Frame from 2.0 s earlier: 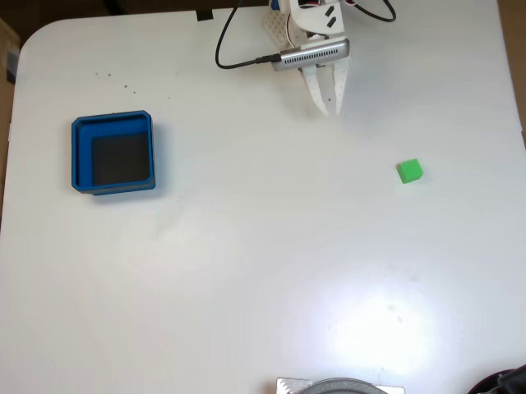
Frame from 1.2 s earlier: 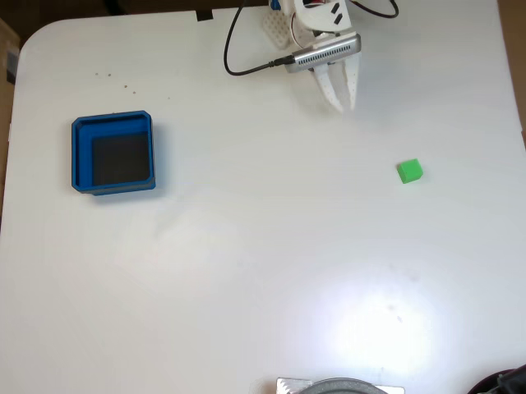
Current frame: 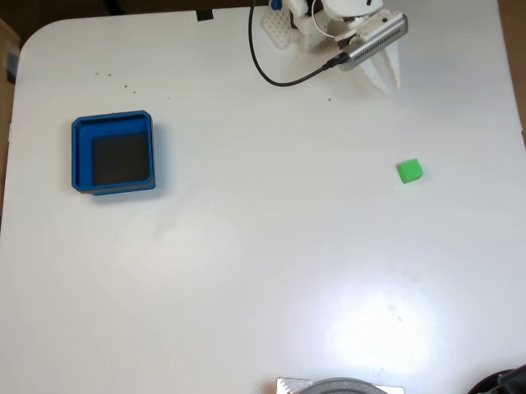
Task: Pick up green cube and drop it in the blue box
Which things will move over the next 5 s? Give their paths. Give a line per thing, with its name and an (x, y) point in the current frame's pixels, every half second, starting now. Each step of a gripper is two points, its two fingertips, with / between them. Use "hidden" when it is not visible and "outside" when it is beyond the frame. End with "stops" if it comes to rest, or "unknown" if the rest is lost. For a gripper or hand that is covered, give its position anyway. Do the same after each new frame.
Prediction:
gripper: (396, 89)/(394, 91) (414, 105)/(412, 106) (430, 127)/(427, 129) (431, 131)/(429, 132) (431, 131)/(427, 134) (427, 131)/(415, 138) (414, 128)/(401, 135) (413, 128)/(401, 135) (413, 129)/(395, 139) stops

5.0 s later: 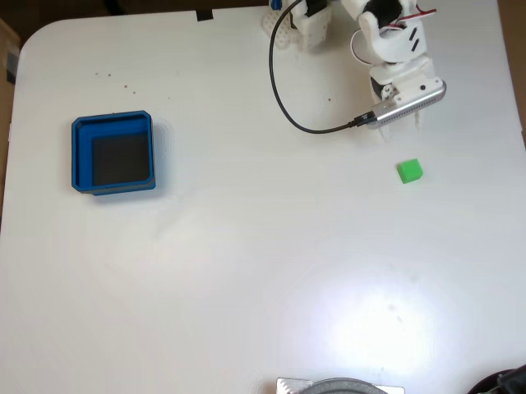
green cube: (410, 171) (410, 171) (410, 171) (410, 171) (410, 171) (410, 171) (410, 171) (412, 169) (417, 157) (423, 130) (398, 116)
gripper: (417, 129)/(398, 140) (422, 130)/(404, 141) (427, 146)/(409, 156) (427, 163)/(411, 175) (423, 166)/(407, 178) (423, 166)/(407, 178) (422, 166)/(407, 178) (423, 166)/(415, 172) (423, 166)/(415, 171) (437, 143)/(429, 149) (411, 93)/(401, 98)

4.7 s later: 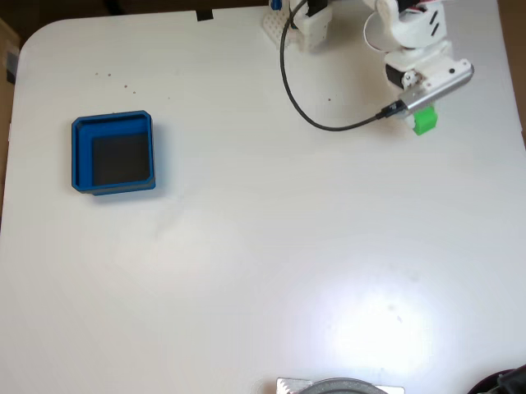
green cube: (425, 120) (381, 113) (303, 113) (226, 110) (169, 117) (128, 141) (105, 150) (100, 143) (105, 147) (110, 155) (111, 172)
gripper: (431, 117)/(422, 123) (388, 102)/(377, 106) (309, 120)/(298, 121) (235, 110)/(224, 106) (192, 119)/(184, 113) (122, 153)/(114, 146) (107, 160)/(100, 153) (101, 153)/(95, 145) (105, 155)/(98, 148) (105, 155)/(96, 145) (105, 155)/(95, 145)

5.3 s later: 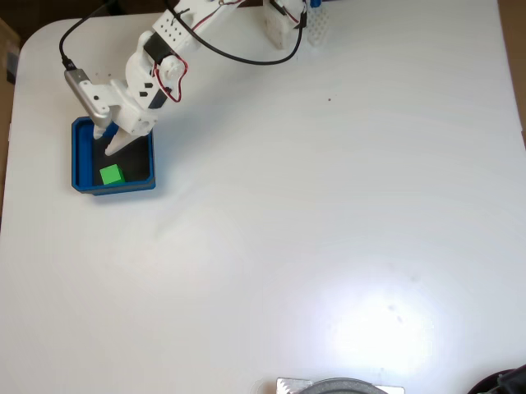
gripper: (105, 155)/(95, 145) (108, 133)/(98, 122) (137, 100)/(127, 89) (170, 89)/(160, 78) (184, 80)/(174, 69) (183, 70)/(173, 59) (216, 94)/(203, 86) (297, 117)/(281, 116) (343, 112)/(327, 115) (343, 111)/(333, 113) (343, 110)/(340, 111)

